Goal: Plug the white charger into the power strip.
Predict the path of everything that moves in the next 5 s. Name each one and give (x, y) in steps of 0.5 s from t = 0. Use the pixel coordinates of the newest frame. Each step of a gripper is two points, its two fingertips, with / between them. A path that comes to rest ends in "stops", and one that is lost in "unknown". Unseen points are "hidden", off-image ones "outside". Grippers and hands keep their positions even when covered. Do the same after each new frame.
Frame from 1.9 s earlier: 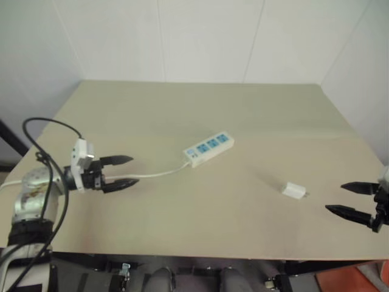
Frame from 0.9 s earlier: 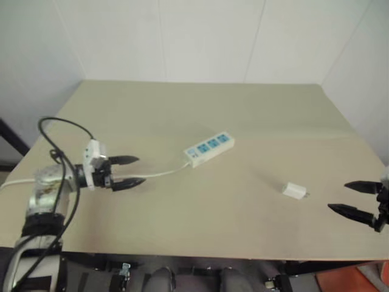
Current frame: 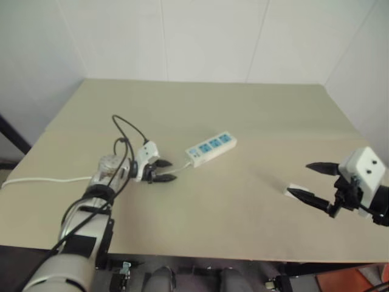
white power strip with blue sockets: (209, 149) (207, 152) (199, 169) (197, 173) (197, 173) (197, 173) (196, 174) (197, 175) (199, 179) (207, 188) (213, 193)
left gripper: (172, 164)/(177, 178) (171, 173)/(172, 176) (157, 189)/(159, 200) (167, 172)/(174, 193) (179, 164)/(189, 185) (179, 166)/(191, 186) (176, 169)/(188, 189) (174, 173)/(186, 191) (177, 175)/(188, 194) (185, 180)/(191, 201) (192, 182)/(194, 203)
right gripper: (306, 165)/(287, 189) (296, 167)/(279, 190) (289, 168)/(273, 190) (288, 167)/(272, 190) (291, 168)/(273, 190) (291, 171)/(273, 192) (290, 172)/(272, 192) (290, 172)/(272, 193) (292, 174)/(275, 194) (293, 171)/(284, 194) (290, 174)/(287, 196)

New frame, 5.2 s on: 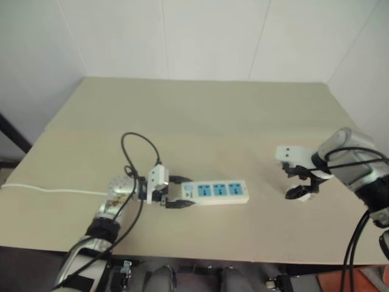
white charger: (296, 192) (296, 192) (299, 193) (282, 168) (243, 155) (219, 169) (213, 178) (210, 179) (209, 181) (210, 183) (210, 185)
right gripper: (289, 176)/(286, 197) (292, 181)/(288, 202) (290, 184)/(285, 197) (271, 158)/(267, 168) (236, 143)/(232, 151) (214, 156)/(211, 165) (208, 166)/(206, 175) (205, 168)/(203, 177) (204, 170)/(203, 179) (205, 173)/(204, 182) (204, 175)/(203, 184)

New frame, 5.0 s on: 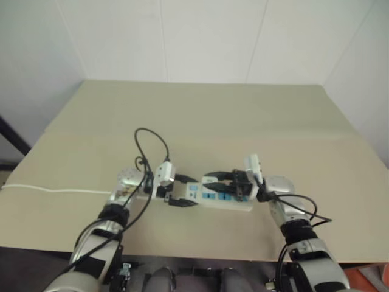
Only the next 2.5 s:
left gripper: (198, 182)/(198, 204) (198, 182)/(198, 204) (197, 182)/(197, 206) (188, 172)/(186, 199) (167, 163)/(164, 191) (147, 178)/(145, 204)
right gripper: (204, 175)/(203, 184) (204, 175)/(203, 184) (206, 176)/(203, 193) (221, 168)/(217, 192) (257, 164)/(253, 190) (290, 180)/(288, 209)

